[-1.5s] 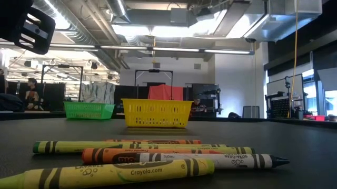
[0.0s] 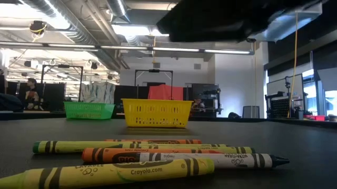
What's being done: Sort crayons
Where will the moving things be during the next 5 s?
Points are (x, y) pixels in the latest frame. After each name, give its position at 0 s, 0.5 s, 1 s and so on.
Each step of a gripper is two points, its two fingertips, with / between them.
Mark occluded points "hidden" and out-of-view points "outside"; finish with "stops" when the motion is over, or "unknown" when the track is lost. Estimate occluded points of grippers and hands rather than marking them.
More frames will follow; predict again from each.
yellow-wrapped crayon: hidden hidden hidden hidden hidden (31, 17) (52, 10) (69, 4) (70, 2) hidden hidden
left gripper: outside outside outside outside outside (15, 33)/(17, 19) (42, 16)/(48, 9) (63, 2)/(72, 1) outside outside outside
right gripper: (157, 27)/(170, 39) (150, 35)/(163, 46) (143, 43)/(156, 53) (136, 50)/(150, 59) (132, 46)/(146, 57) (110, 29)/(94, 0) (111, 12)/(100, 0) outside outside outside outside

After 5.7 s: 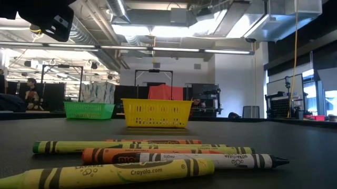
right gripper: outside outside outside outside (197, 24)/(201, 37) (180, 45)/(186, 55) (173, 53)/(180, 62) (173, 52)/(180, 62) (168, 48)/(174, 56) (143, 30)/(144, 31) (118, 12)/(114, 5)

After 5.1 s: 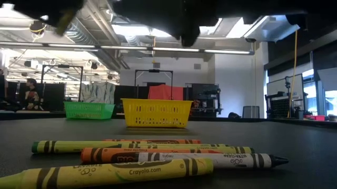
yellow-wrapped crayon: (69, 14) (98, 4) (136, 3) (234, 4) hidden hidden hidden hidden hidden hidden hidden
left gripper: (67, 12)/(78, 4) outside outside outside outside outside outside outside (107, 23)/(105, 20) outside outside
right gripper: (113, 8)/(108, 0) outside outside (238, 11)/(234, 2) (292, 12)/(296, 3) outside outside outside outside outside (216, 36)/(225, 45)

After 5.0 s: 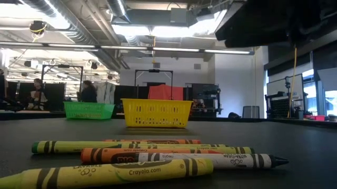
orange crayon: hidden hidden hidden hidden hidden (4, 4) (36, 16) (69, 12) (101, 4) (110, 2) (105, 3)
right gripper: (216, 36)/(225, 45) (217, 38)/(227, 47) (216, 37)/(226, 46) (216, 37)/(226, 46) (217, 40)/(226, 50) (194, 56)/(209, 67) (145, 24)/(157, 23) outside outside outside outside

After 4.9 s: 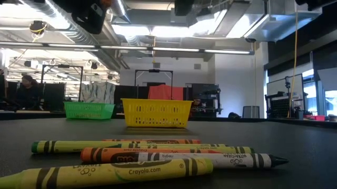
orange crayon: (106, 2) (104, 9) (102, 22) (93, 67) (96, 85) hidden hidden hidden hidden hidden hidden
left gripper: outside (101, 6)/(111, 4) (112, 37)/(113, 33) (102, 75)/(104, 72) (96, 94)/(98, 92) (100, 92)/(102, 90) (102, 86)/(105, 84) (84, 66)/(91, 63) (42, 58)/(45, 56) outside outside
right gripper: outside outside outside (200, 68)/(203, 71) (221, 104)/(224, 108) (219, 105)/(222, 108) (216, 104)/(219, 107) (208, 89)/(211, 94) (195, 54)/(199, 57) (178, 48)/(173, 18) (156, 33)/(163, 0)

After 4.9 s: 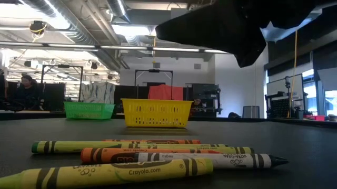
grey-wrapped crayon: hidden hidden hidden (36, 14) (83, 6) (112, 15) (142, 43) (162, 85) hidden hidden hidden
left gripper: outside outside outside (27, 25)/(33, 10) (78, 6)/(86, 3) (110, 19)/(113, 14) (132, 45)/(133, 39) (135, 73)/(136, 68) (132, 74)/(134, 69) (133, 72)/(134, 68) (134, 70)/(135, 66)
right gripper: (156, 33)/(163, 0) (156, 33)/(163, 0) (143, 35)/(128, 3) (122, 19)/(124, 0) (117, 2)/(115, 1) (116, 5)/(121, 8) (128, 32)/(136, 35) (149, 79)/(152, 81) (149, 79)/(154, 83) (152, 71)/(158, 76) (157, 77)/(162, 79)

